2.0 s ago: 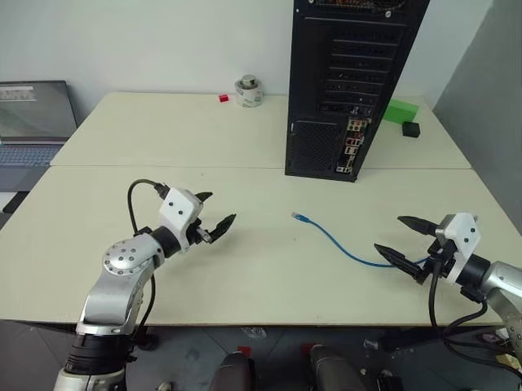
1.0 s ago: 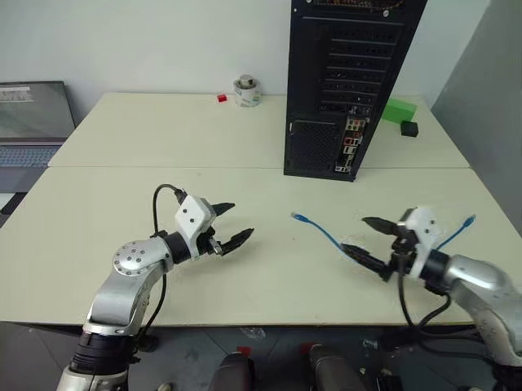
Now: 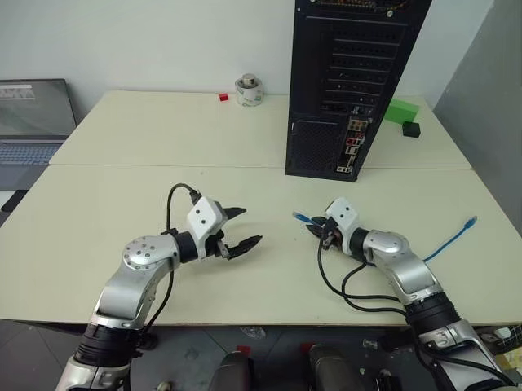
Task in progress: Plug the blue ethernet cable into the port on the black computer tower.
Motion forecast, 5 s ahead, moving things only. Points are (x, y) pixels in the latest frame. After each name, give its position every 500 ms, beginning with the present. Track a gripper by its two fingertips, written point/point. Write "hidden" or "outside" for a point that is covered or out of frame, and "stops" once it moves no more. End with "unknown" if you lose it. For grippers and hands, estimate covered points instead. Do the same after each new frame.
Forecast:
blue ethernet cable: (382, 264) (378, 262) (373, 271) (369, 273) (368, 274) (369, 277) (370, 275) (370, 270) (370, 270) (369, 273) (372, 268)
left gripper: (246, 210)/(263, 236) (254, 210)/(268, 237) (263, 226)/(270, 257) (273, 237)/(276, 259) (274, 247)/(275, 254) (277, 243)/(277, 251) (281, 236)/(280, 244) (284, 228)/(282, 237) (284, 224)/(284, 234) (284, 221)/(286, 236) (275, 203)/(286, 225)
right gripper: (311, 218)/(306, 226) (300, 221)/(299, 224) (292, 241)/(292, 245) (287, 246)/(287, 251) (286, 248)/(286, 252) (303, 227)/(301, 253) (298, 221)/(292, 247) (290, 221)/(281, 242) (285, 223)/(279, 236) (285, 225)/(282, 232) (300, 207)/(298, 211)

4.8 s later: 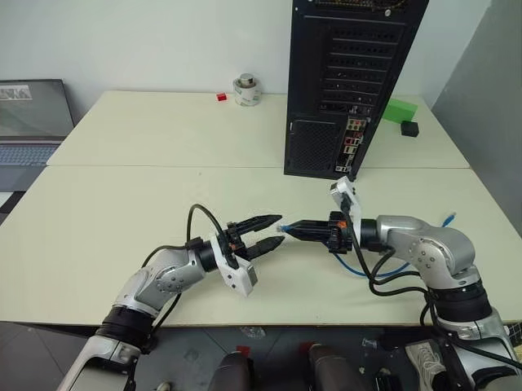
blue ethernet cable: (369, 275) (377, 258) (380, 243) (382, 241) stops
left gripper: (282, 216)/(285, 237) (265, 184)/(288, 206) (275, 166)/(301, 188) (276, 164)/(301, 186) (274, 164)/(299, 187) stops
right gripper: (286, 226)/(285, 231) (322, 178)/(319, 182) (340, 152)/(337, 155) (346, 145)/(344, 148) (349, 143)/(347, 146) stops

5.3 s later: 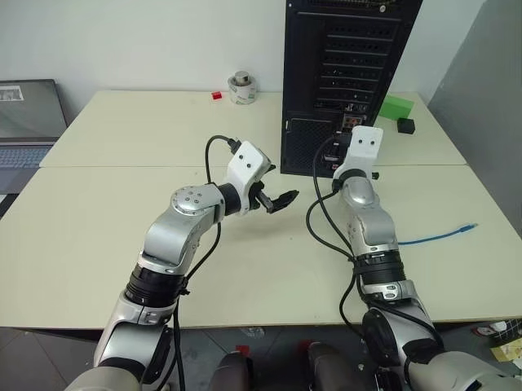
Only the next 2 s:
blue ethernet cable: (378, 238) (376, 236) (370, 233) (364, 230) (365, 231)
left gripper: (276, 166)/(299, 191) (275, 166)/(298, 190) (270, 162)/(293, 186) (265, 160)/(288, 184) (262, 159)/(285, 182)
right gripper: (348, 139)/(346, 143) (347, 136)/(344, 140) (343, 134)/(340, 138) (337, 133)/(335, 137) (334, 135)/(340, 140)

